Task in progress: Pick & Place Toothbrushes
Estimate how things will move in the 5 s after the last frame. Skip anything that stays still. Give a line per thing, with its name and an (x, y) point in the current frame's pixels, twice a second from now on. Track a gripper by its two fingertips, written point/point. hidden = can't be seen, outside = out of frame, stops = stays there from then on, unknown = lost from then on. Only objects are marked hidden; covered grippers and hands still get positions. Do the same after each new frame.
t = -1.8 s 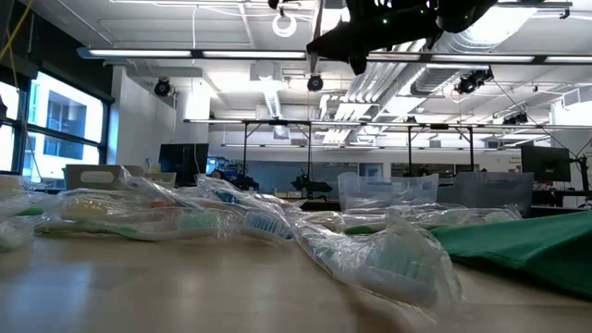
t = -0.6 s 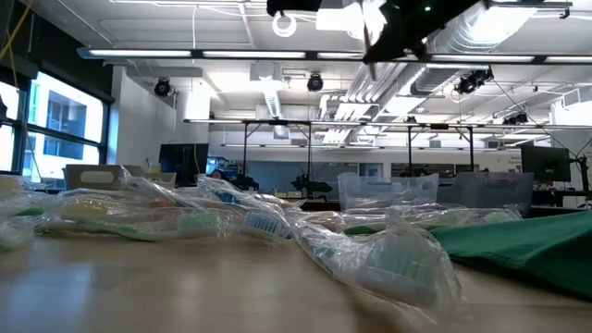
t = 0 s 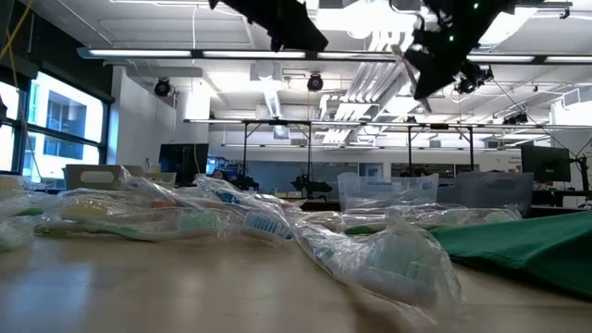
plastic-wrapped toothbrush: (412, 80) (428, 116) (443, 144) (453, 165) (458, 183) (459, 188) stops
robot's left gripper: (324, 48)/(327, 44) (324, 51)/(328, 46) (319, 61)/(322, 56) stops
robot's right gripper: (416, 100)/(417, 100) (438, 138)/(440, 138) (455, 158)/(457, 157) (472, 171)/(473, 170) (478, 176)/(483, 171) (482, 176)/(490, 166) (480, 175)/(485, 167) (459, 169)/(464, 163) (424, 150)/(430, 148) (382, 106)/(385, 107) (376, 73)/(375, 76)

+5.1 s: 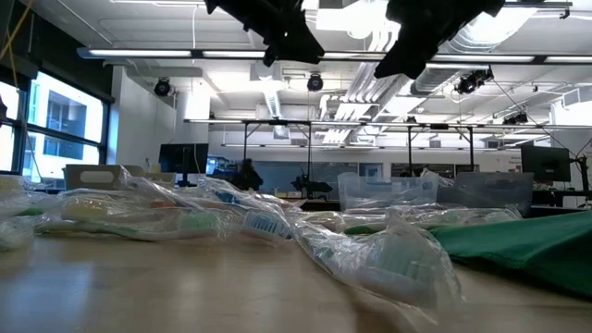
robot's left gripper: (318, 62)/(322, 55) (301, 54)/(302, 52) (253, 49)/(253, 49) (224, 45)/(224, 45) (224, 48)/(224, 48) (224, 48)/(224, 48) (224, 49)/(224, 49) (224, 49)/(224, 49) (224, 49)/(224, 49) (223, 50)/(223, 50) (220, 56)/(220, 56)
robot's right gripper: (376, 73)/(375, 76) (382, 78)/(381, 82) (383, 79)/(382, 82) (384, 79)/(383, 83) (397, 76)/(396, 81) (416, 65)/(414, 70) (430, 64)/(428, 70) (433, 107)/(431, 111) (436, 140)/(434, 142) (445, 162)/(440, 162) (470, 215)/(457, 208)

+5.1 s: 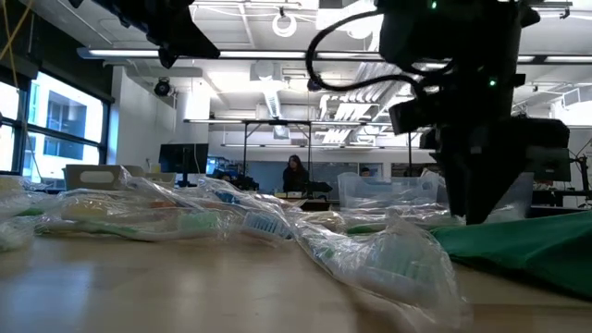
wrapped green toothbrush: (432, 224) (435, 224) (438, 225) (448, 192) (403, 110) (329, 83) (313, 76) (306, 60) (304, 57) stops
wrapped white toothbrush with mint bristles: (370, 259) (370, 259) (371, 259) (385, 262) stops
robot's left gripper: (220, 56)/(220, 56) (219, 56)/(219, 56) (217, 60)/(217, 60) (209, 70)/(209, 70) (210, 73)/(210, 73) (225, 95)/(225, 95) (261, 78)/(261, 78) (279, 57)/(279, 57) (283, 52)/(284, 45) (290, 41)/(290, 30) (289, 43)/(291, 33)
robot's right gripper: (474, 224)/(460, 216) (474, 238)/(462, 231) (473, 237)/(472, 236) (492, 199)/(491, 199) (434, 126)/(434, 126) (350, 103)/(350, 103) (325, 96)/(326, 96) (312, 75)/(312, 75) stops

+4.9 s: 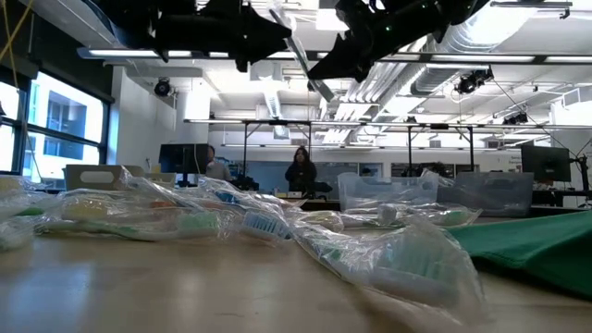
wrapped green toothbrush: (302, 55) (302, 55) (301, 55) (301, 54) (294, 66) (266, 86) (217, 107) (171, 124) (129, 137) (114, 148) hidden
robot's left gripper: (289, 43)/(291, 33) (294, 42)/(295, 32) (295, 38)/(295, 37) (295, 37)/(295, 36) (295, 42)/(295, 42) (267, 79)/(268, 79) (217, 94)/(218, 94) (178, 104)/(180, 104) (142, 121)/(143, 121) (127, 134)/(129, 135) (124, 147)/(133, 151)
robot's right gripper: (309, 76)/(309, 76) (309, 76)/(310, 76) (309, 76)/(309, 76) (309, 76)/(310, 77) (336, 65)/(339, 70) (382, 92)/(385, 93) (390, 103)/(390, 103) (384, 129)/(384, 129) (372, 141)/(372, 141) stops

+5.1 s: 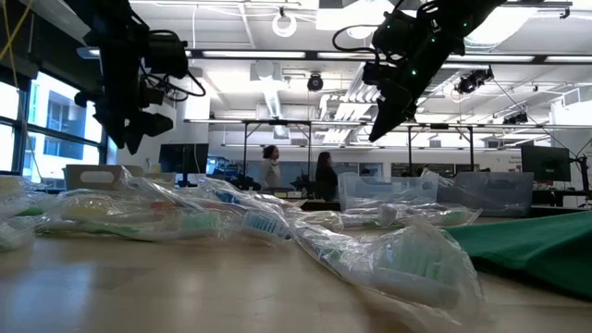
robot's left gripper: (123, 146)/(134, 151) (134, 141)/(144, 146) (168, 137)/(169, 137) (189, 129)/(190, 129) (202, 115)/(202, 115) (211, 85)/(211, 85) (212, 80)/(212, 80) stops
robot's right gripper: (371, 140)/(371, 140) (372, 141)/(372, 141) (368, 137)/(368, 137) (354, 124)/(354, 124) (350, 122)/(350, 122) (356, 120)/(356, 120) (372, 131)/(372, 131) (378, 173)/(383, 170) (389, 211)/(393, 205) (389, 215)/(393, 212) (390, 214)/(391, 213)

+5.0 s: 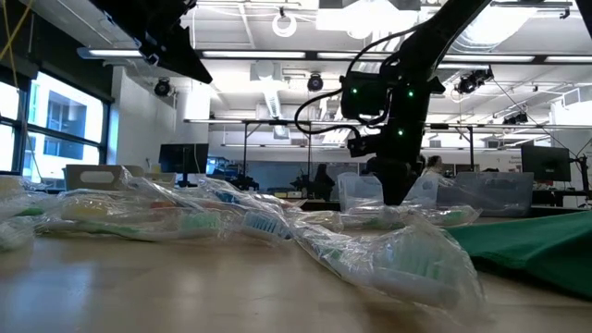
wrapped orange toothbrush: (403, 210) (403, 210) (401, 189) (409, 165) (417, 141) (434, 133) (452, 145) (457, 162) (458, 173) (459, 184) (460, 188)
robot's right gripper: (390, 214)/(391, 213) (389, 211)/(389, 211) (381, 181)/(381, 181) (383, 131)/(383, 131) (402, 126)/(402, 126) (420, 123)/(420, 123) (439, 132)/(439, 132) (448, 159)/(448, 159) (449, 170)/(449, 170) (450, 173)/(456, 168) (450, 166)/(454, 161)

